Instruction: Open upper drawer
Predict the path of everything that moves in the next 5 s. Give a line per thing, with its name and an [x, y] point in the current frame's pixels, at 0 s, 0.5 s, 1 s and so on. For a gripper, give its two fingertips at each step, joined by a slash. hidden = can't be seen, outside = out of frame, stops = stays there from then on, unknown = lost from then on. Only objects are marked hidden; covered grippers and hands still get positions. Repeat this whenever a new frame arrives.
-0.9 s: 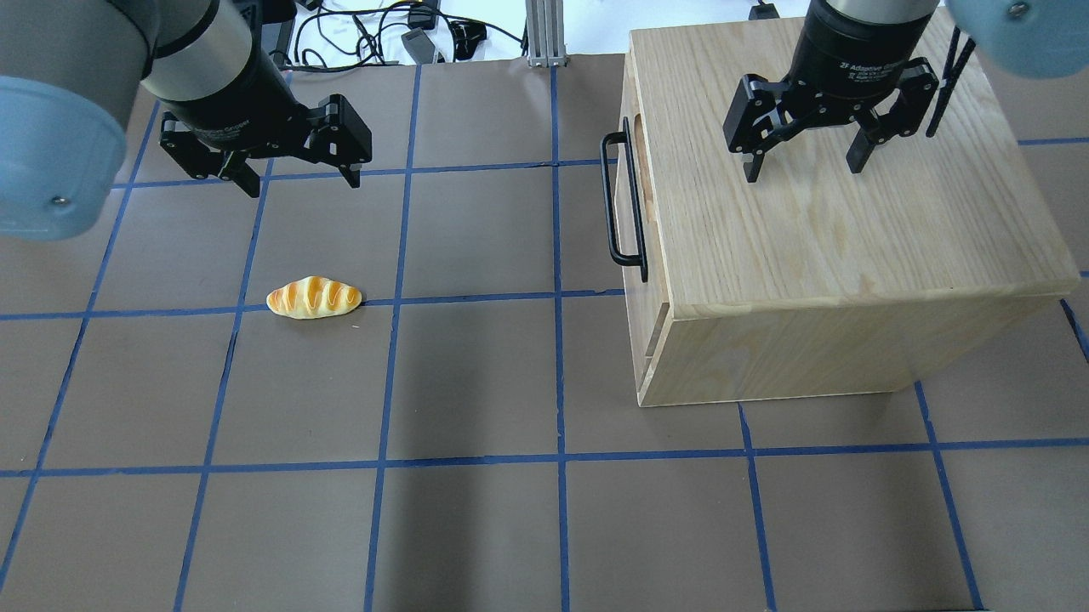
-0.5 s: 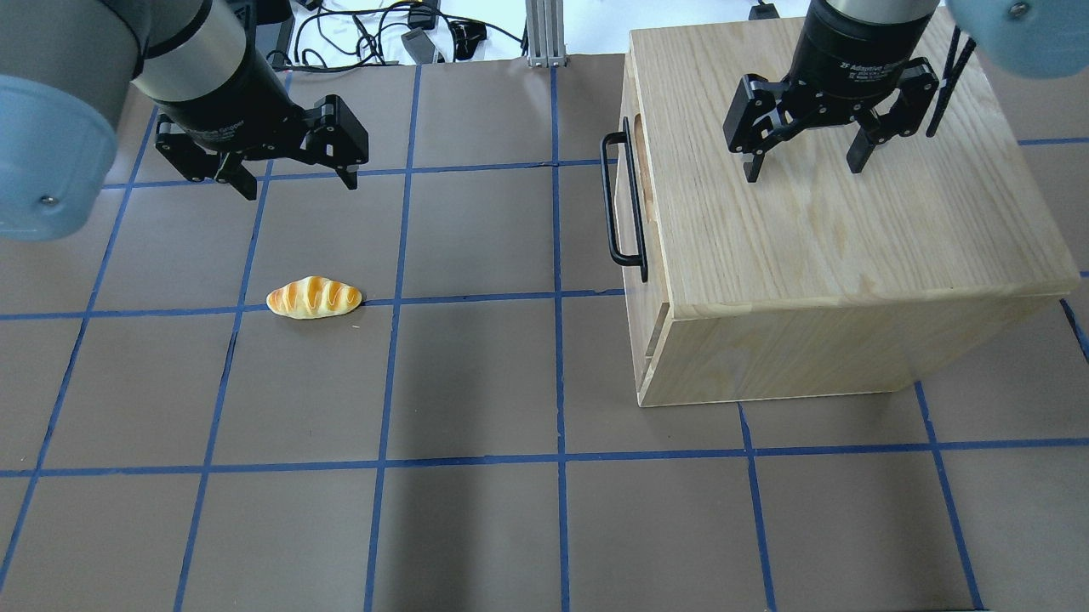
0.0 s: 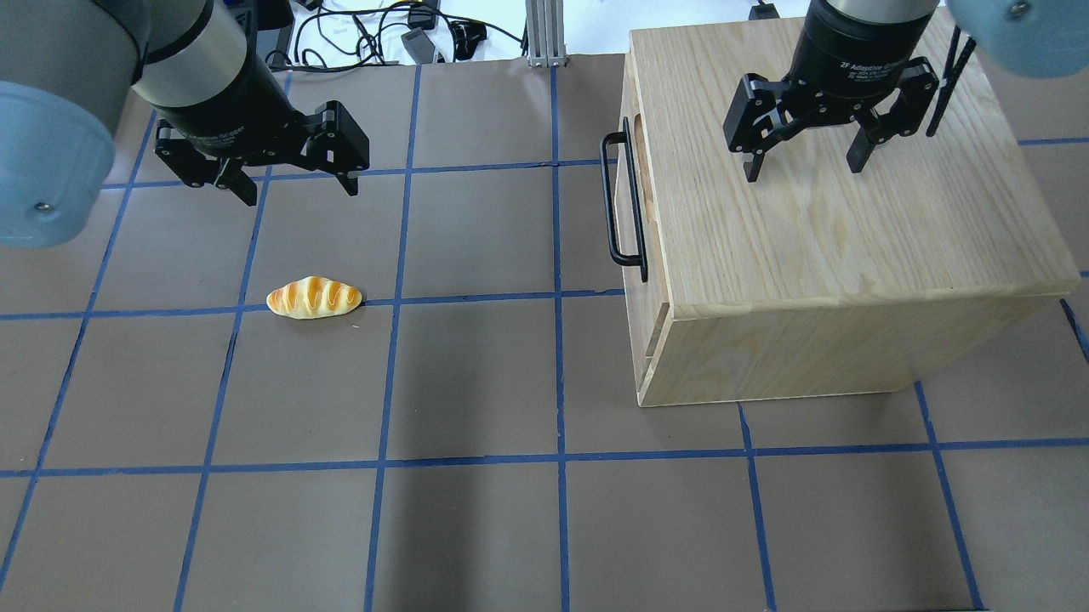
wooden drawer with black handle: [774, 201] [774, 201] [774, 201] [774, 201] [774, 201] [774, 201] [747, 202] [716, 204] [677, 206] [601, 209] [578, 210]
robot's left gripper: [258, 197]/[351, 187] [260, 203]/[353, 194] [276, 208]/[367, 199] [371, 202]/[451, 190] [496, 194]/[569, 177] [549, 206]/[619, 188] [551, 224]/[618, 209] [503, 234]/[570, 218] [432, 232]/[500, 210] [369, 233]/[438, 210] [328, 228]/[399, 207]

